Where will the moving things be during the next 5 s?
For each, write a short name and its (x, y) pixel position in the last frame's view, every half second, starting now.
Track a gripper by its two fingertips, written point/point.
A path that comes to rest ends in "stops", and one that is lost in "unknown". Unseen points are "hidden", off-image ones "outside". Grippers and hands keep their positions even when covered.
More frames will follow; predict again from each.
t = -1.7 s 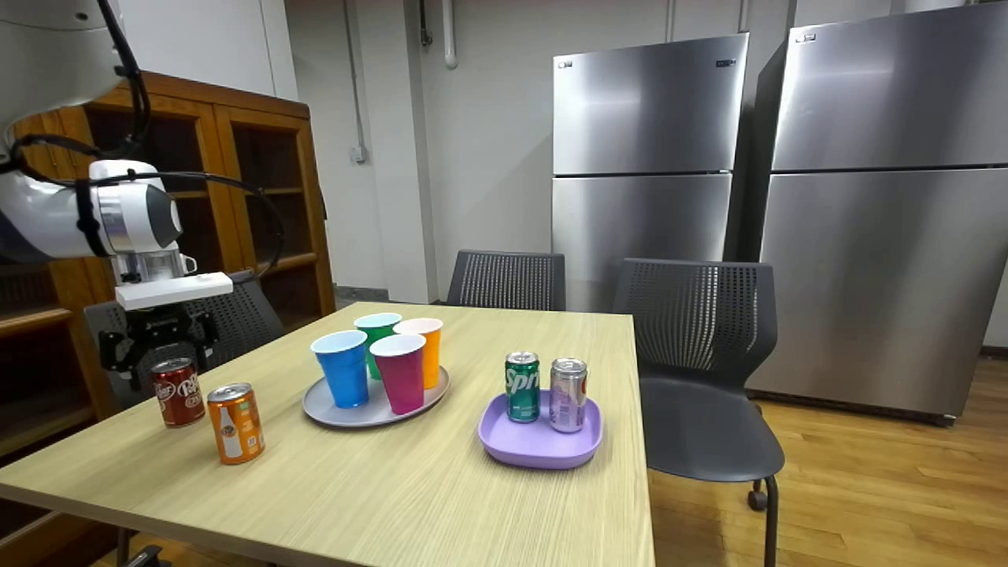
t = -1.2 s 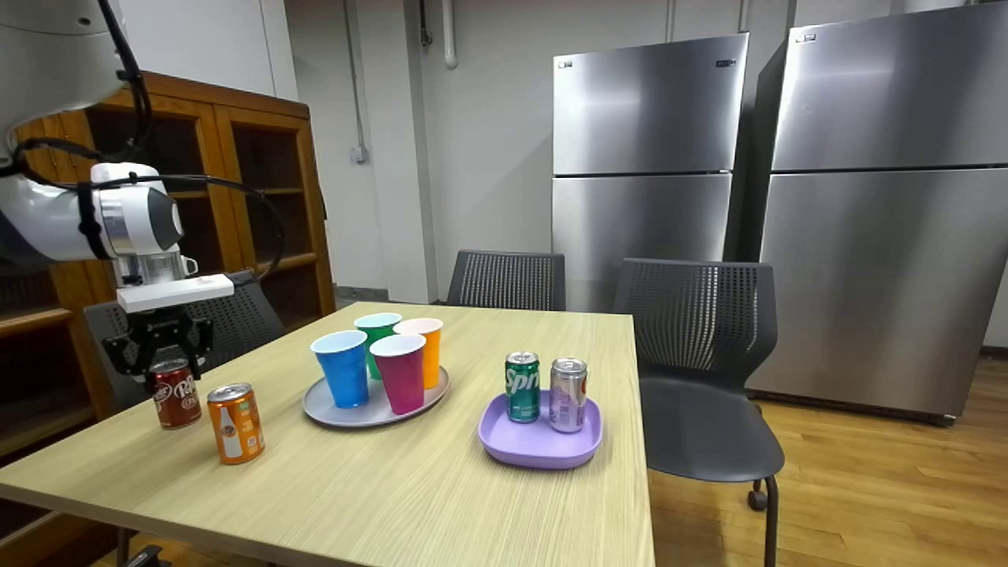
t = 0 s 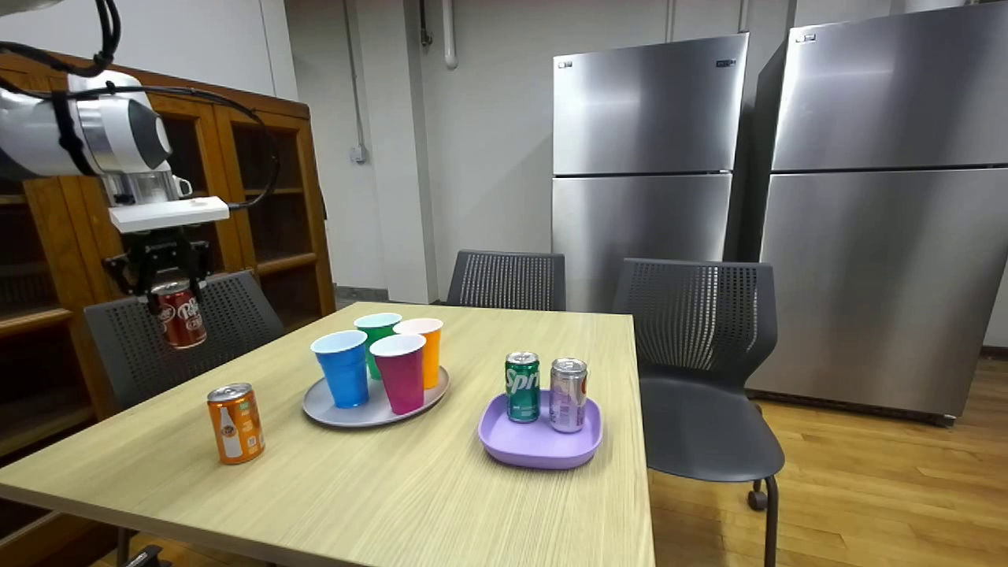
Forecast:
dark red Dr Pepper can: (178, 315) (188, 284) (226, 266) (269, 258) (315, 252) (359, 253) (402, 266) (445, 293) (487, 325) (508, 360) (525, 377)
gripper: (198, 300)/(161, 312) (208, 269)/(170, 279) (244, 253)/(207, 261) (290, 244)/(253, 251) (337, 238)/(300, 244) (378, 240)/(340, 245) (419, 255)/(380, 259) (467, 280)/(426, 281) (510, 316)/(469, 315) (529, 354)/(490, 349) (548, 376)/(511, 369)

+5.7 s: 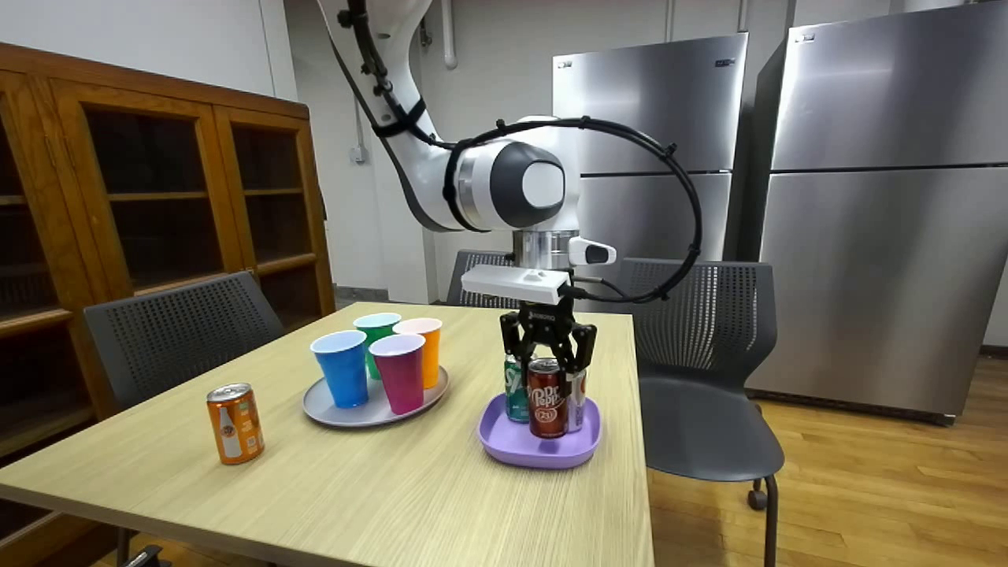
gripper: (566, 396)/(530, 387) (574, 405)/(538, 395) (577, 408)/(542, 399) (589, 403)/(537, 389) (595, 390)/(543, 376) (591, 342)/(537, 331) (548, 274)/(495, 273) (459, 236)/(408, 239) (365, 228)/(312, 234) (287, 238)/(228, 246) (251, 264)/(187, 275)

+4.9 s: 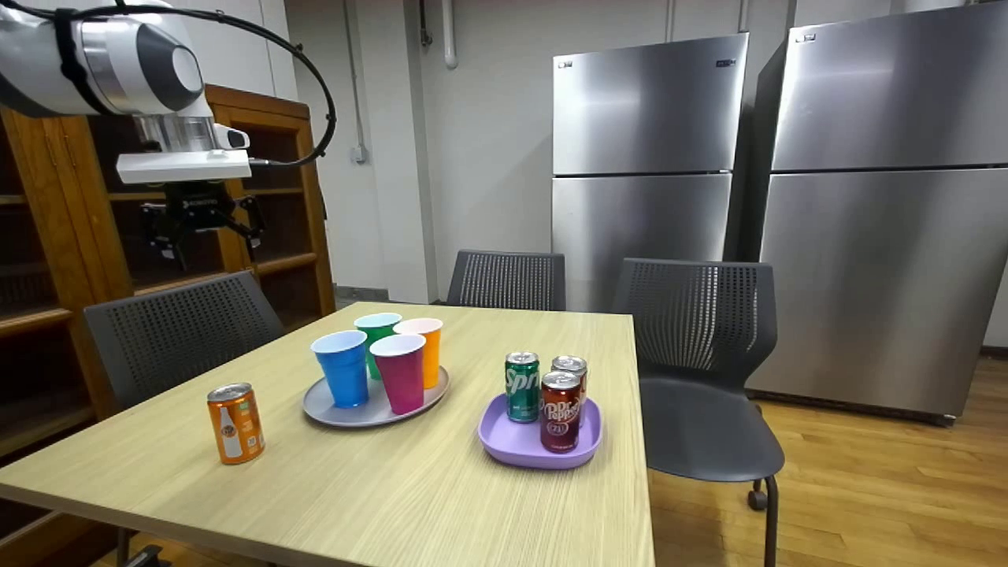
gripper: (252, 260)/(189, 271) (251, 283)/(187, 295) (251, 308)/(186, 319) (249, 326)/(182, 338) (253, 353)/(184, 366) (269, 378)/(202, 390) (268, 399)/(200, 411) (268, 406)/(199, 418) (261, 412)/(207, 422) (258, 413)/(212, 421) (264, 402)/(218, 409)

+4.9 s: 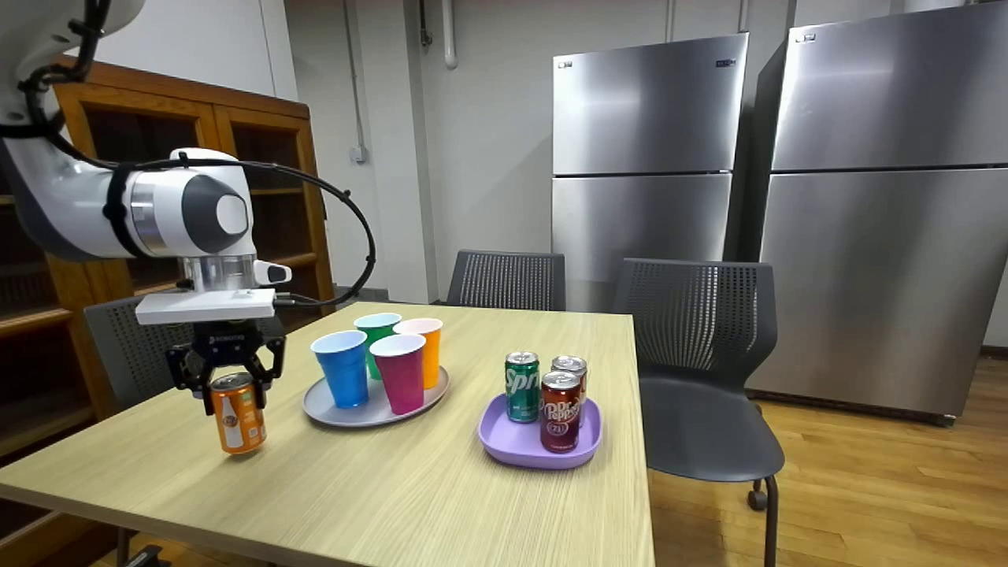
orange soda can: (238, 413) (256, 401) (298, 395) (351, 391) (407, 380) (451, 374) (481, 376) (496, 385) (505, 395) (508, 404) (509, 408)
gripper: (261, 405)/(215, 412) (278, 395)/(232, 400) (320, 390)/(276, 392) (369, 387)/(329, 386) (423, 380)/(386, 376) (471, 370)/(434, 366) (501, 375)/(465, 370) (515, 384)/(480, 379) (522, 395)/(487, 390) (524, 402)/(490, 397) (525, 409)/(491, 403)

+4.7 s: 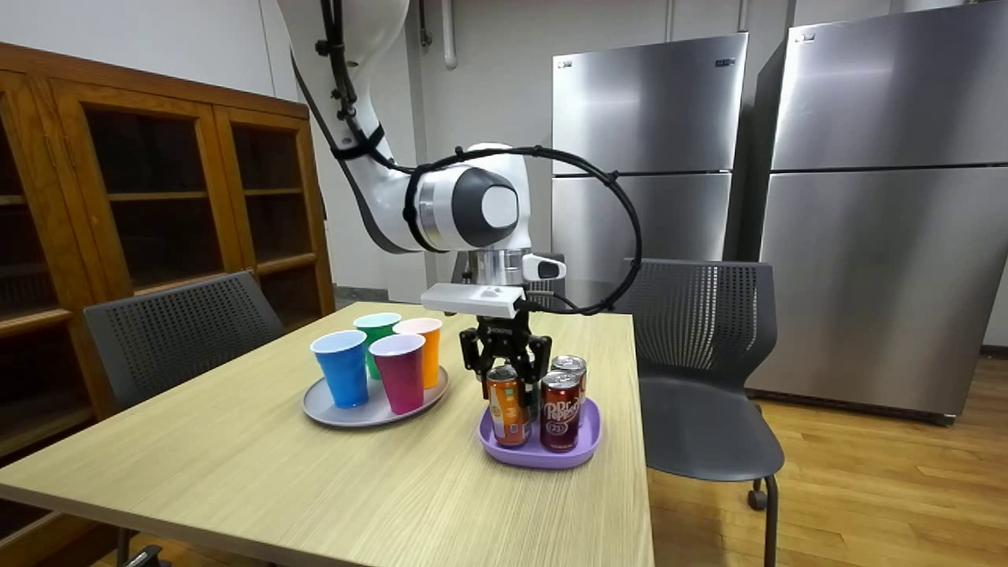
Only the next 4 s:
gripper: (525, 405)/(491, 400) (526, 410)/(491, 403) (537, 402)/(486, 393) (538, 392)/(488, 384) (532, 360)/(482, 353) (512, 300)/(462, 299) (466, 262)/(417, 265) (451, 256)/(401, 259) (451, 256)/(402, 259)

